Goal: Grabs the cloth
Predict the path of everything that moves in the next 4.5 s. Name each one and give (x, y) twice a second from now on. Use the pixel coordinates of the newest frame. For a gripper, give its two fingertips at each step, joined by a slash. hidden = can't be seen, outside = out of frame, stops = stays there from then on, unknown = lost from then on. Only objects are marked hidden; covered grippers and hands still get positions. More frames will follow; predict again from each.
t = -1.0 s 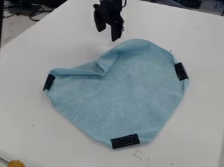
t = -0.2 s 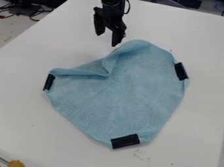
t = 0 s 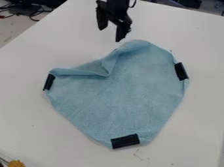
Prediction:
light blue cloth with black tabs: (124, 94) (124, 94) (124, 94) (122, 100) (120, 105) (119, 111) (115, 119) (114, 121) (111, 125) (104, 133)
black robot gripper: (101, 30)/(118, 41) (87, 77)/(111, 87) (77, 101)/(101, 109) (76, 110)/(101, 116) (75, 118)/(100, 122) (76, 126)/(102, 129) (73, 137)/(100, 139) (72, 139)/(99, 141) (67, 144)/(96, 146) (61, 155)/(90, 156)

